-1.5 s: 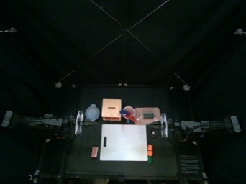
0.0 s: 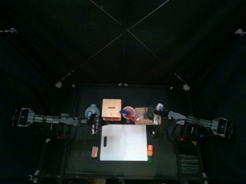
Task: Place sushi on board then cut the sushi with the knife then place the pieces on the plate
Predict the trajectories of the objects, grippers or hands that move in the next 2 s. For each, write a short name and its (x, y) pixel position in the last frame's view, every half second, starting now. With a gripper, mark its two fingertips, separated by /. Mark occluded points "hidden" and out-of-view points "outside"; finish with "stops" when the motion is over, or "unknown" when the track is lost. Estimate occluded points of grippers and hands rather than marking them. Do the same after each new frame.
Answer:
dark green sushi roll: (148, 116) (148, 115) (148, 115) (147, 116) (144, 124)
right gripper: (147, 118)/(146, 110) (146, 118)/(147, 110) (146, 117)/(147, 111) (145, 118)/(147, 113) (142, 126)/(145, 121)

